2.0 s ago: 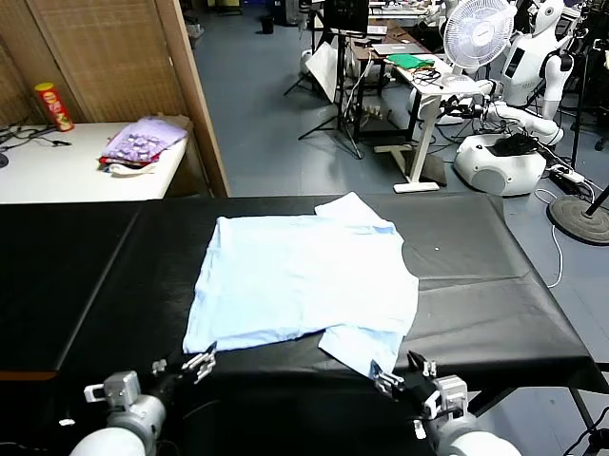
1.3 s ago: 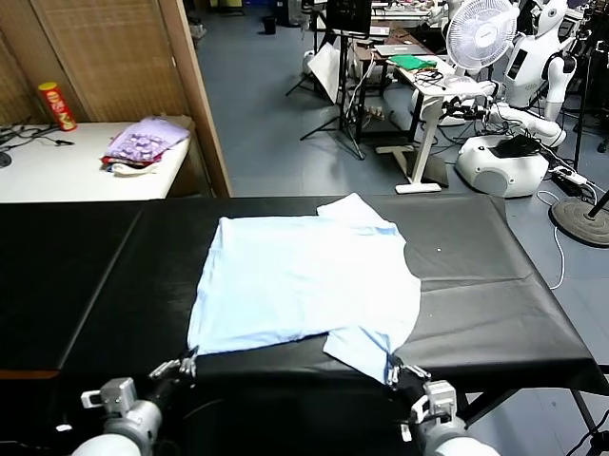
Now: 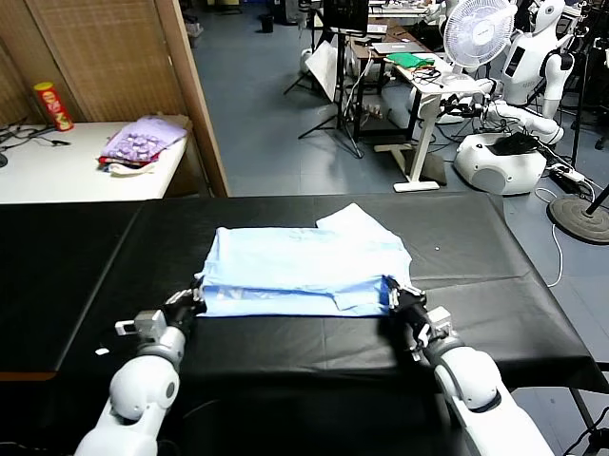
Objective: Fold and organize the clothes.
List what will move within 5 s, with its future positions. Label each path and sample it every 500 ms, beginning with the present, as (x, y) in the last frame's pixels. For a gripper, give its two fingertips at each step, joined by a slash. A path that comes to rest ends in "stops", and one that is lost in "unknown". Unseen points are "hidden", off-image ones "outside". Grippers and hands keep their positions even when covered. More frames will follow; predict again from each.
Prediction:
light blue T-shirt: (310, 268) (311, 268) (312, 269) (307, 282) (303, 295) (299, 303) (299, 303) (299, 301) (299, 296) (297, 311) (300, 316)
robot's left gripper: (201, 280)/(206, 279) (185, 298)/(219, 294) (203, 310)/(208, 309) (182, 325)/(186, 325) (153, 332)/(187, 331) (180, 272)/(213, 269) (191, 255)/(220, 251) (206, 252)/(212, 251) (201, 244)/(204, 244) (189, 275)/(192, 276) (179, 309)/(191, 310)
robot's right gripper: (387, 277)/(378, 282) (421, 300)/(389, 309) (405, 316)/(402, 316) (408, 342)/(405, 342) (426, 315)/(391, 322) (408, 236)/(376, 241) (377, 233)/(350, 237) (357, 235)/(355, 235) (369, 233)/(367, 234) (383, 273)/(380, 273) (394, 290)/(382, 294)

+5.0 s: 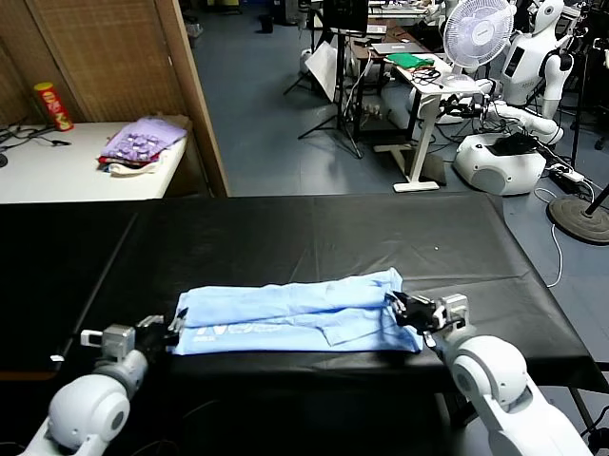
light blue T-shirt: (300, 316) (300, 316) (298, 315) (293, 309) (296, 309) (296, 309) (283, 309) (260, 309) (253, 309) stops
robot's left gripper: (179, 309)/(191, 310) (172, 290)/(205, 288) (192, 291)/(199, 290) (183, 276)/(186, 276) (158, 291)/(191, 285) (185, 313)/(197, 312) (134, 302)/(138, 302) (199, 292)/(203, 292) (272, 295)/(276, 295) (246, 289)/(273, 286) (193, 305)/(217, 293)
robot's right gripper: (394, 290)/(382, 294) (412, 266)/(380, 271) (389, 272)/(384, 272) (387, 272)/(383, 272) (411, 263)/(376, 268) (408, 259)/(373, 265) (411, 254)/(375, 260) (414, 265)/(378, 271) (411, 271)/(375, 276) (405, 272)/(370, 278) (402, 274)/(367, 280)

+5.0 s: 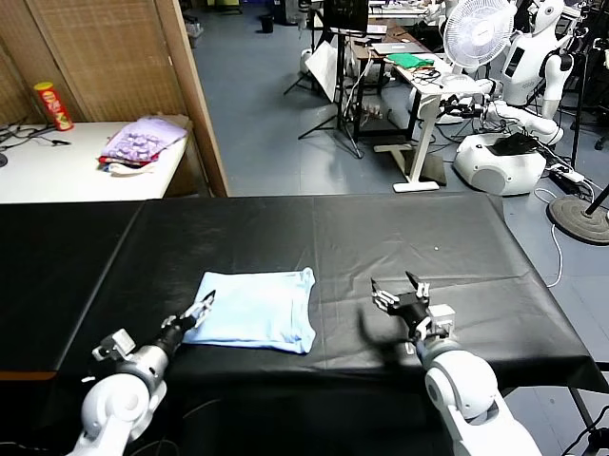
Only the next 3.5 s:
light blue T-shirt: (253, 310) (250, 309) (193, 297) (156, 290) (203, 301) (229, 307) (261, 295) (261, 295)
robot's left gripper: (193, 305)/(217, 293) (203, 304)/(208, 301) (153, 286)/(157, 286) (118, 249)/(123, 250) (257, 283)/(270, 287) (239, 267)/(278, 285) (213, 272)/(254, 286) (195, 285)/(234, 291)
robot's right gripper: (402, 274)/(367, 280) (402, 273)/(367, 280) (402, 274)/(366, 281) (400, 277)/(364, 283) (377, 285)/(344, 293) (299, 301)/(271, 306) (298, 273)/(295, 275) (362, 267)/(332, 287)

